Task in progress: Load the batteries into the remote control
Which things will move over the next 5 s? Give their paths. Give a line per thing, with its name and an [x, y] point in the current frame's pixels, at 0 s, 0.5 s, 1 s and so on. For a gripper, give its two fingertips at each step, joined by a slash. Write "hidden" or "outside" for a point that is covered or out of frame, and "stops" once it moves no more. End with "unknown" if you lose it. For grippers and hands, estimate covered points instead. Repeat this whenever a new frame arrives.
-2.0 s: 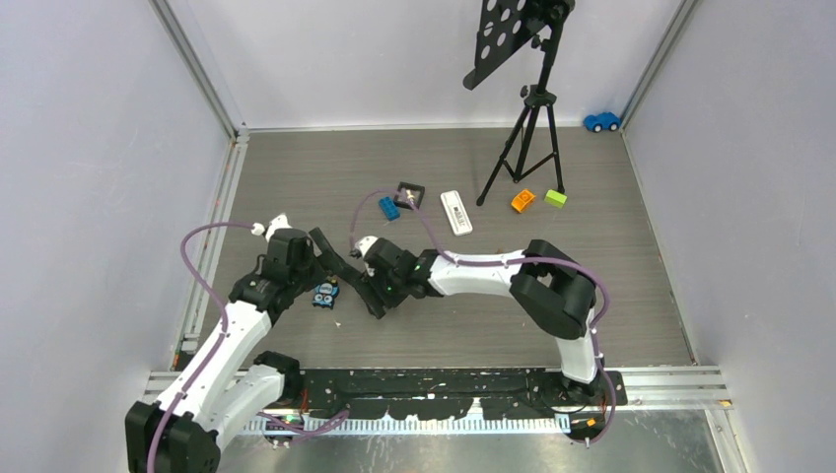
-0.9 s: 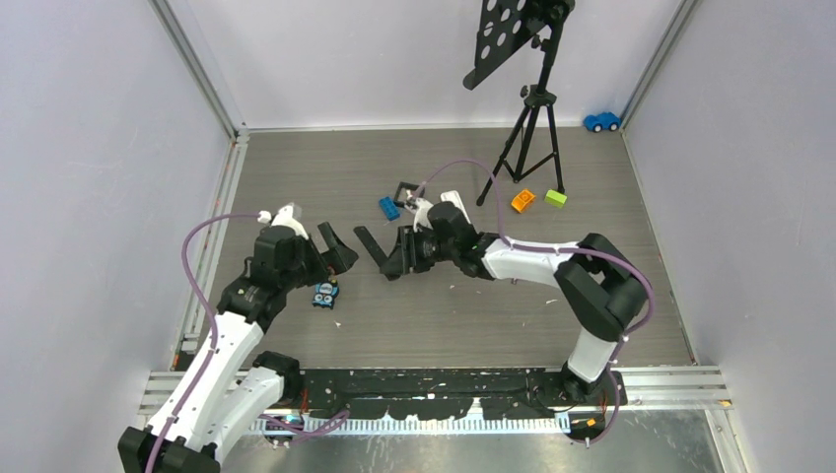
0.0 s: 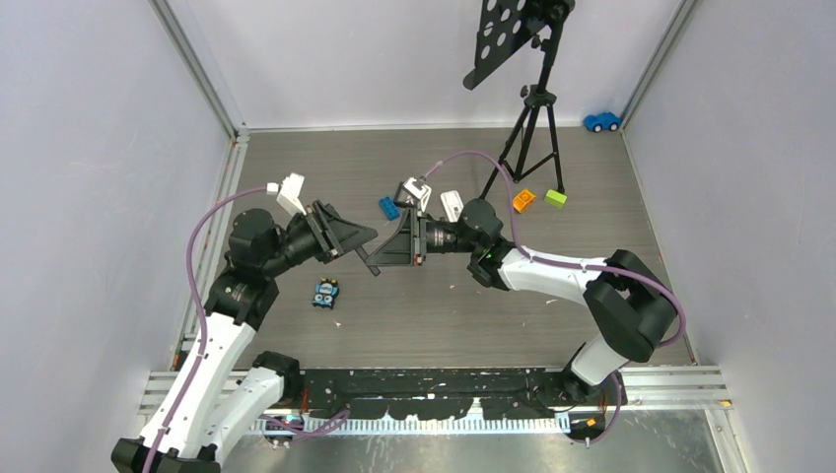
black remote control: [350, 240] [346, 240] [340, 240] [340, 240] [341, 241] [343, 243] [344, 241] [362, 233] stops
robot's left gripper: [368, 233]/[374, 230] [358, 239]/[366, 233] [349, 242]/[359, 235] [348, 243]/[358, 237] [349, 243]/[359, 237] [350, 248]/[360, 241] [352, 252]/[361, 244] [349, 245]/[370, 233] [364, 232]/[376, 227] [373, 226]/[376, 224] [373, 222]/[374, 221]
robot's right gripper: [367, 260]/[367, 260] [370, 257]/[378, 251] [378, 259]/[395, 252] [394, 252]/[413, 245] [390, 251]/[408, 244] [364, 282]/[382, 266] [357, 271]/[359, 269] [372, 257]/[374, 255] stops

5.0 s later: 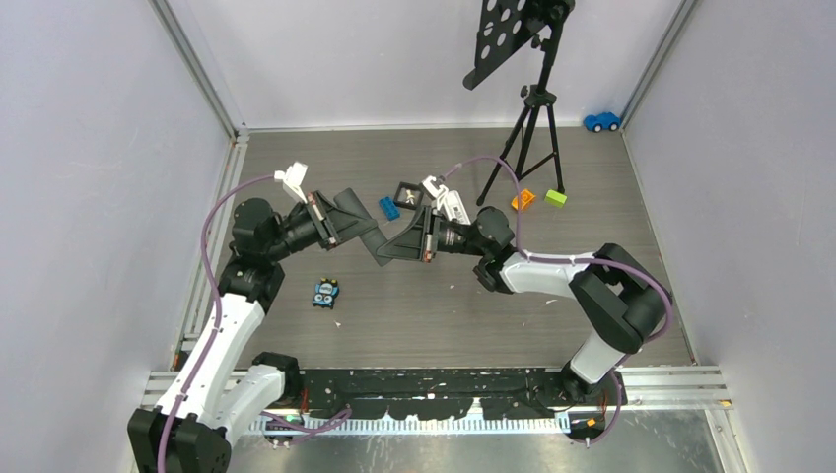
black remote control: [364, 227] [361, 226] [359, 227] [360, 229] [362, 230] [356, 229] [353, 234] [354, 242] [360, 249] [371, 250] [385, 254]
black battery cover: [380, 252] [380, 248] [380, 244] [383, 244] [383, 246] [377, 243] [378, 246] [405, 256] [440, 277] [443, 278] hidden
robot's left gripper: [373, 222]/[374, 221] [369, 221]/[370, 220] [365, 217]/[365, 216] [365, 219]/[365, 217] [364, 218]/[364, 216] [360, 221]/[361, 219] [356, 228]/[358, 226] [357, 240]/[359, 239] [364, 245]/[366, 244] [377, 245]/[378, 244] [397, 255]/[399, 255]
robot's right gripper: [377, 252]/[376, 252] [367, 240]/[373, 243] [367, 227]/[370, 232] [370, 229]/[371, 231] [388, 233]/[390, 237] [388, 238]/[390, 241] [387, 243]/[388, 244] [422, 244]/[423, 245] [446, 272]/[457, 279] [420, 270]/[435, 270] [385, 292]/[392, 282]

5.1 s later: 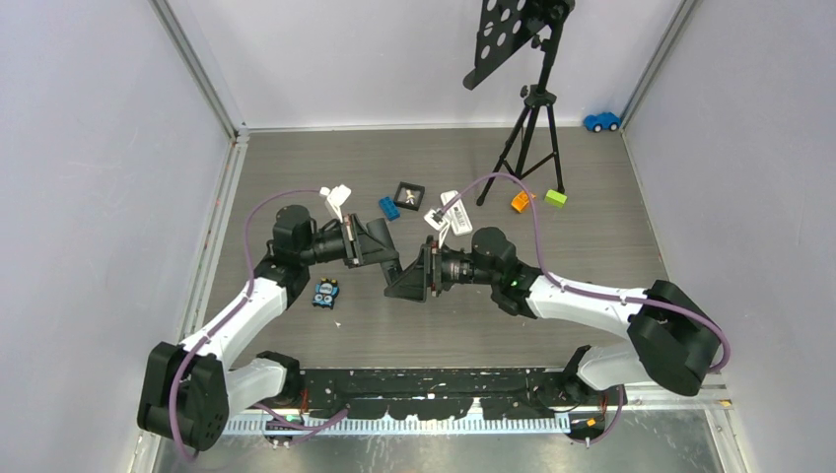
black and copper battery: hidden hidden hidden hidden hidden hidden hidden hidden hidden [433, 237] [409, 255]
robot's left gripper: [398, 254]/[399, 254] [397, 252]/[398, 252] [405, 256]/[405, 256] [402, 247]/[404, 249] [403, 240]/[403, 240] [379, 246]/[381, 245] [381, 249]/[383, 249] [382, 251]/[385, 250] [385, 249]/[387, 249] [395, 238]/[397, 237] [399, 231]/[400, 230]
robot's right gripper: [385, 291]/[392, 282] [401, 283]/[409, 272] [389, 285]/[394, 278] [385, 279]/[385, 278] [388, 276]/[388, 274] [451, 229]/[468, 233] [502, 254]/[521, 262] [497, 253]/[506, 256] [498, 254]/[498, 254] [434, 233]/[435, 233] [410, 255]/[410, 254]

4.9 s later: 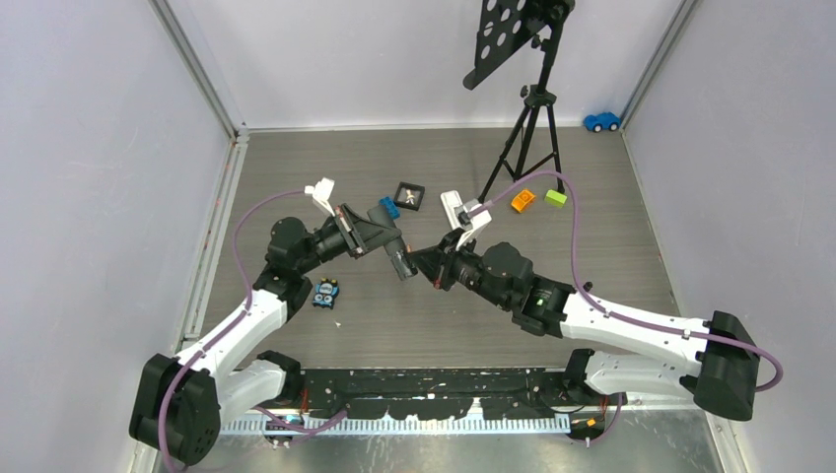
robot's right gripper: [412, 252]/[412, 252] [404, 258]/[404, 257] [402, 257]/[404, 256] [399, 259]/[406, 253] [401, 249]/[409, 244] [401, 248]/[407, 244] [398, 253]/[409, 246] stops

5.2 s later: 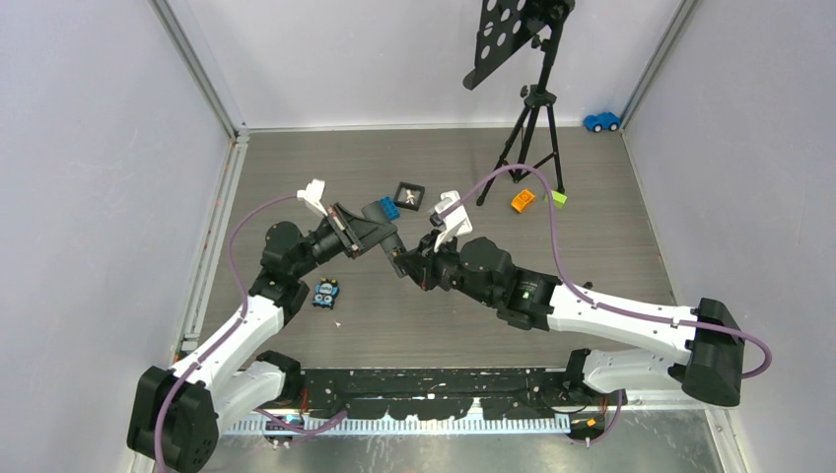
robot's right gripper: [397, 260]/[399, 259] [391, 256]/[393, 255] [388, 251]/[393, 249] [382, 254]/[393, 246] [381, 250]/[399, 237] [399, 239]/[423, 238] [392, 228]/[406, 237] [381, 234]/[390, 240] [383, 239]/[385, 240] [385, 233]/[393, 237] [395, 242]/[397, 243]

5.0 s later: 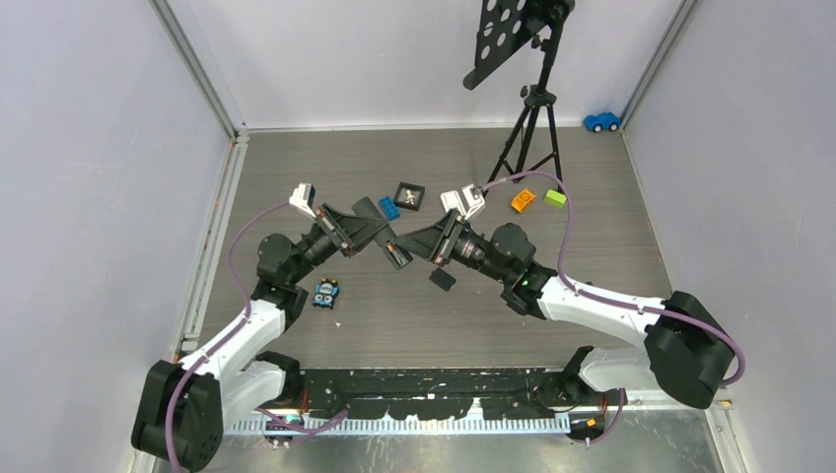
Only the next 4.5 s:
black remote control: [383, 233] [379, 231] [378, 233] [377, 243] [382, 255] [383, 256] [383, 256] [378, 258] [375, 261] [374, 264]
black and copper battery: [396, 253] [389, 252] [390, 254] [387, 264] [389, 277] [391, 278] [391, 278] [387, 280] [384, 281] [381, 285]
purple battery: hidden hidden hidden [515, 277] [515, 277] [514, 277] [512, 276] [493, 265] [474, 254] hidden
robot's left gripper: [386, 220]/[385, 219] [384, 218]/[384, 217] [383, 219]/[383, 218] [381, 231]/[382, 230] [387, 245]/[388, 244] [388, 246]/[389, 245] [388, 246]/[389, 246] [383, 244]/[384, 243] [379, 249]/[381, 248] [378, 255]/[380, 254]
robot's right gripper: [395, 240]/[398, 241] [388, 247]/[390, 247] [391, 254]/[400, 253] [465, 224]/[485, 232] [521, 262]/[539, 271] [517, 269]/[531, 276] [519, 272]/[520, 272] [502, 262]/[502, 263] [491, 230]/[499, 249] [467, 239]/[485, 231]

